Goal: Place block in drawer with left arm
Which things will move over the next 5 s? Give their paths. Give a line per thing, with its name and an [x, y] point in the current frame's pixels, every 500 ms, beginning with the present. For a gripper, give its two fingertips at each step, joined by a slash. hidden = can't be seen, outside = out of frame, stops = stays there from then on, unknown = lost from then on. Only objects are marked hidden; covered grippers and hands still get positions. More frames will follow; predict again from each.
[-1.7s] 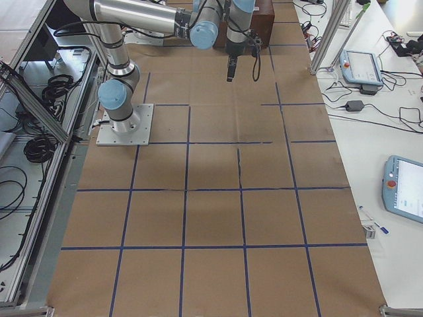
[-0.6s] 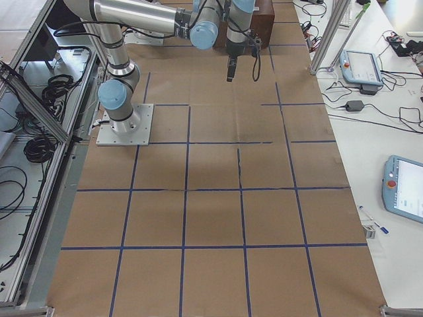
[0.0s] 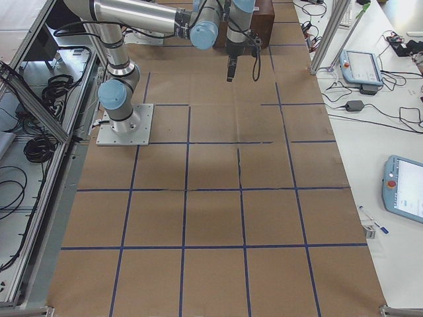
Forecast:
robot's left gripper: outside outside outside outside outside outside outside outside outside outside outside/[223, 0]

